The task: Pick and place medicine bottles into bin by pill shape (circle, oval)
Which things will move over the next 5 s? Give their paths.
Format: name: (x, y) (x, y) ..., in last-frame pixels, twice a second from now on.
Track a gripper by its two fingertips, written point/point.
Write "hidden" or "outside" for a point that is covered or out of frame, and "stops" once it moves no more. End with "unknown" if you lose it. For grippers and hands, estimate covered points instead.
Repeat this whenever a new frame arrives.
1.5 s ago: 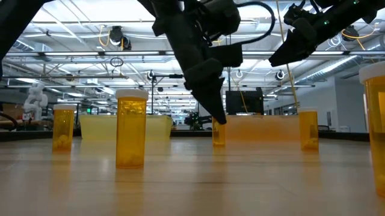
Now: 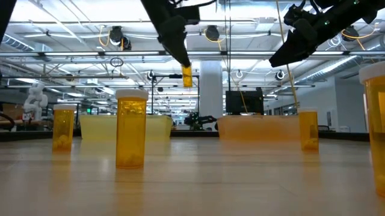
robot's left gripper: (187, 68)/(188, 67) (152, 72)/(154, 72) (123, 99)/(128, 99) (119, 108)/(125, 109) (127, 106)/(133, 107) (126, 109)/(133, 110) (123, 109)/(130, 110) (122, 113)/(129, 115) (120, 113)/(127, 115) (121, 114)/(128, 116) (120, 114)/(130, 117)

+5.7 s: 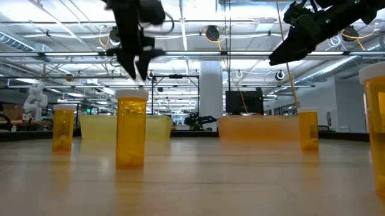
amber pill bottle with white cap: (63, 128) (63, 128) (63, 128) (63, 128) (63, 128) (63, 128) (62, 129) (61, 129) (61, 129) (63, 126) (91, 91)
robot's left gripper: (136, 80)/(145, 81) (136, 41)/(143, 34) (115, 41)/(113, 31) (84, 85)/(66, 83) (79, 103)/(64, 104) (76, 113)/(63, 115) (73, 113)/(65, 114) (73, 113)/(59, 115) (65, 121)/(54, 125) (65, 121)/(58, 123) (91, 91)/(87, 89)
robot's right gripper: (269, 59)/(270, 64) (267, 56)/(269, 63) (272, 55)/(271, 64) (273, 51)/(269, 60) stops

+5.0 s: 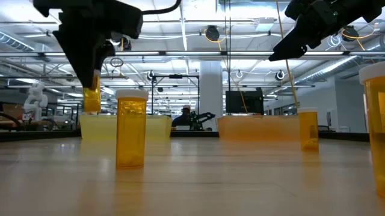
amber pill bottle with white cap: (91, 91) (122, 75) (125, 84) hidden hidden hidden hidden hidden hidden hidden hidden
robot's left gripper: (91, 91)/(87, 89) (124, 72)/(125, 70) (124, 81)/(128, 80) (120, 111)/(126, 112) (119, 121)/(125, 123) (117, 124)/(124, 126) (113, 122)/(125, 126) (113, 115)/(124, 119) (126, 76)/(137, 76) (135, 38)/(139, 31) (143, 36)/(141, 22)
robot's right gripper: (273, 50)/(269, 59) (271, 48)/(265, 54) (268, 44)/(262, 48) (268, 44)/(262, 48) (269, 46)/(263, 50) (271, 48)/(264, 52) (271, 48)/(264, 52) (271, 48)/(264, 52) (271, 48)/(264, 52) (270, 47)/(265, 53) (282, 58)/(275, 69)

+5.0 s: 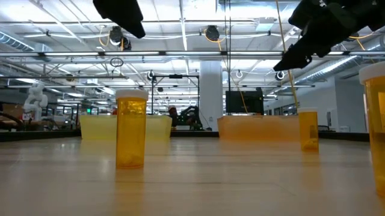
amber pill bottle with white cap: (131, 129) (131, 129) (131, 129) (131, 129) (131, 129) (131, 127) (131, 125) (134, 107) (143, 63) (151, 19) (154, 1)
robot's left gripper: (143, 36)/(141, 22) (146, 42)/(137, 21) (140, 91)/(118, 76) (143, 105)/(121, 93) (139, 117)/(115, 112) (145, 113)/(126, 107) (142, 112)/(131, 109) (141, 92)/(133, 87) (151, 39)/(146, 30) (159, 1)/outside outside
robot's right gripper: (282, 58)/(275, 69) (299, 56)/(286, 69) (299, 58)/(286, 69) (299, 58)/(286, 69) (299, 58)/(286, 69) (299, 58)/(286, 69) (298, 58)/(286, 69) (298, 58)/(286, 69) (299, 59)/(285, 69) (294, 62)/(282, 69) (295, 63)/(283, 71)

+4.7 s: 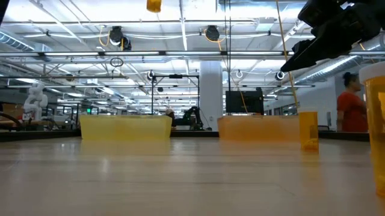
amber pill bottle with white cap: (154, 2) (154, 0) (147, 14) (138, 31) (142, 46) (144, 78) (142, 107) (141, 118) hidden hidden hidden
robot's left gripper: outside outside (152, 5)/(152, 2) (139, 31)/(141, 30) (142, 38)/(144, 36) (149, 75)/(151, 74) (143, 105)/(146, 106) (141, 117)/(145, 118) (141, 123)/(145, 124) (139, 124)/(145, 125) (138, 112)/(146, 114)

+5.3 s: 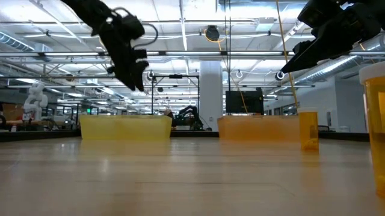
robot's left gripper: (135, 91)/(143, 92) (134, 56)/(140, 54) (149, 25)/(149, 16) outside outside outside outside outside outside outside outside
robot's right gripper: (295, 63)/(283, 71) (294, 62)/(283, 70) (294, 62)/(283, 70) (294, 62)/(283, 70) (294, 62)/(283, 71) (295, 63)/(284, 71) (307, 67)/(293, 77) (349, 50)/(323, 69) outside/(384, 62) outside outside

